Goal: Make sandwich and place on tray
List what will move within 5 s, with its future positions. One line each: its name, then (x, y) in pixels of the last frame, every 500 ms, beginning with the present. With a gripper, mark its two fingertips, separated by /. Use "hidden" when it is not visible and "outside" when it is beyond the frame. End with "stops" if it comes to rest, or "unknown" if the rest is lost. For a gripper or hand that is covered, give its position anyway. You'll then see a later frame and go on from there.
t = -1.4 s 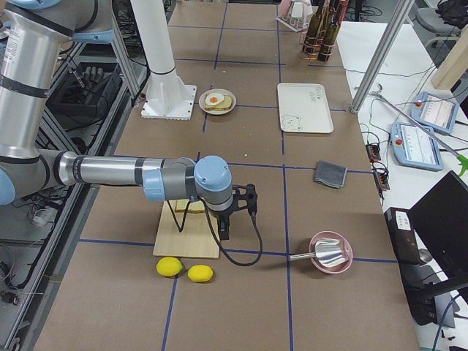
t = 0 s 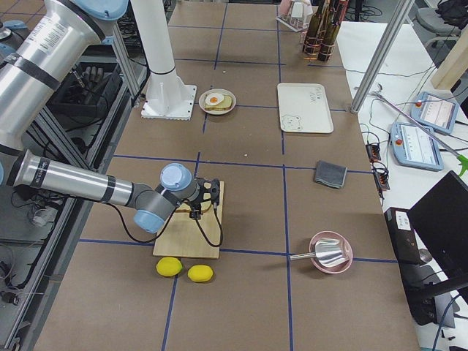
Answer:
plain bread slice: (190, 205) (190, 205) (191, 205) (192, 205) (193, 204) (198, 180) (204, 151) (211, 122) (219, 93) stops
left gripper: (196, 219)/(196, 208) (191, 219)/(191, 206) (190, 218)/(191, 207) (191, 218)/(191, 208) (191, 217)/(192, 209) (196, 195)/(197, 187) (203, 166)/(203, 159) (211, 134)/(211, 128) (219, 102)/(219, 96) (231, 110)/(232, 105) (244, 119)/(245, 114)

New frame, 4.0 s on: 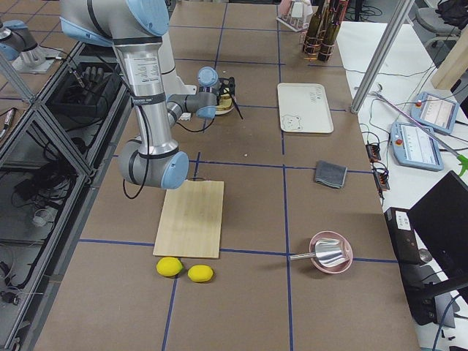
left gripper: (219, 102)/(219, 96) (232, 110)/(232, 105) (244, 119)/(246, 115) (259, 149)/(261, 146) (260, 194)/(262, 192) (237, 229)/(239, 227) (215, 265)/(215, 262) (213, 268)/(213, 265) stops
right gripper: outside outside outside outside outside outside (237, 58)/(242, 56) (230, 70)/(234, 68) (223, 83)/(226, 81) (218, 90)/(220, 88) (219, 89)/(220, 87)

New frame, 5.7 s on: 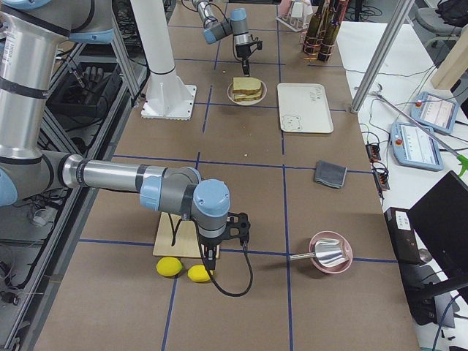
plain bread slice: (247, 85) (274, 90) (300, 96) stops
round white plate: (246, 92) (274, 98) (300, 103) stops
bread slice with fried egg: (247, 92) (275, 98) (301, 103) stops
left gripper: (210, 270)/(210, 267) (209, 271)/(209, 268) (208, 272)/(208, 269) (206, 273)/(206, 270) (210, 270)/(210, 267) (217, 266)/(217, 263) (230, 254)/(230, 251) stops
right gripper: (246, 78)/(249, 76) (273, 84)/(275, 81) (298, 88)/(300, 86) (302, 83)/(304, 81) (292, 58)/(294, 56) (276, 25)/(278, 23) outside outside outside outside outside

